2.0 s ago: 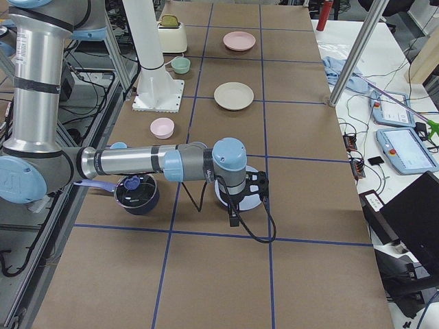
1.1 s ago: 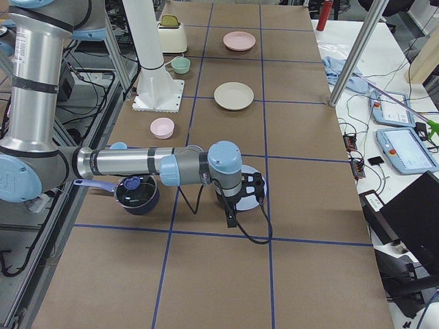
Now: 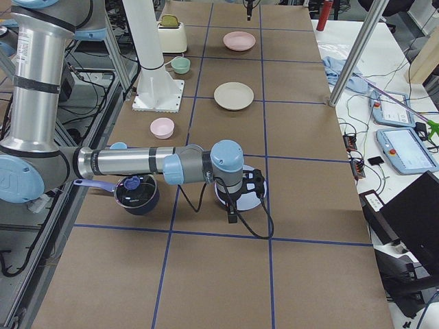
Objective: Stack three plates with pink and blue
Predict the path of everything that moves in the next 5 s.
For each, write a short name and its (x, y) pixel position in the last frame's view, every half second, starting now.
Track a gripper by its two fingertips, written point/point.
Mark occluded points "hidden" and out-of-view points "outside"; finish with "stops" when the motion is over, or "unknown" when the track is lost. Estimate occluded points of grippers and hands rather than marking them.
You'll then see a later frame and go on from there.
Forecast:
pink plate: (239, 41) (239, 41) (239, 41) (239, 41) (240, 41) (240, 42) (245, 39) (245, 52) (242, 71) (238, 84) (236, 88)
robot's left gripper: (251, 18)/(250, 22) (245, 27)/(244, 31) (243, 30)/(242, 33) (242, 32)/(241, 35) (242, 33)/(241, 35) (242, 34)/(242, 35) (244, 33)/(244, 33) (246, 42)/(246, 42) (240, 64)/(240, 64) (234, 78)/(234, 78) (233, 81)/(233, 81)
robot's right gripper: (230, 195)/(233, 218) (230, 193)/(233, 216) (230, 193)/(233, 216) (229, 192)/(233, 215) (229, 192)/(233, 215) (230, 191)/(234, 214) (231, 190)/(235, 213) stops

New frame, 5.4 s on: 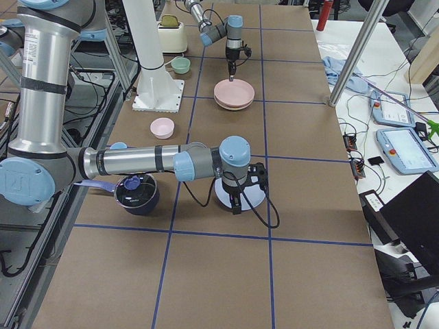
light blue plate: (241, 188) (241, 188) (241, 188) (241, 188) (241, 187) (241, 186) (243, 181) (247, 165) (253, 131) (256, 101) (241, 86)
robot's left gripper: (232, 82)/(232, 82) (232, 82)/(232, 83) (233, 78)/(234, 80) (241, 66)/(241, 67) (244, 58)/(245, 59) (245, 57)/(245, 57) (245, 56)/(245, 57) (244, 55)/(245, 56) (243, 53)/(243, 54) (244, 49)/(243, 50) (244, 48)/(244, 49)
robot's right gripper: (231, 188)/(235, 210) (232, 188)/(236, 210) (233, 188)/(237, 210) (241, 194)/(243, 215) (244, 198)/(244, 218) (243, 201)/(244, 220) (245, 204)/(245, 208) (247, 188)/(247, 189) (259, 152)/(259, 153) (254, 114)/(254, 114) (238, 100)/(238, 100)

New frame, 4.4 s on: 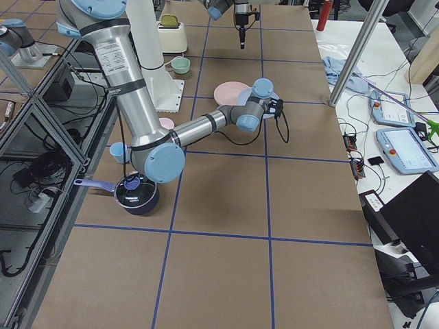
light blue plate: (258, 103) (244, 88) (237, 88) (235, 90) (234, 92) stops
robot's left gripper: (243, 49)/(243, 50) (244, 48)/(244, 49) (244, 47)/(244, 49) (244, 48)/(244, 49) (244, 48)/(244, 49) (244, 48)/(244, 49) (245, 46)/(245, 48) (251, 34)/(250, 35) (261, 11)/(259, 14) outside/(262, 0) outside
robot's right gripper: (256, 118)/(256, 119) (240, 100)/(239, 101) (233, 100)/(233, 101) (231, 104)/(231, 104) (229, 104)/(229, 105) (229, 102)/(228, 106) (235, 96)/(232, 110) (250, 109)/(246, 125) (258, 137)/(257, 155) (259, 173)/(262, 194) (254, 191)/(257, 214)

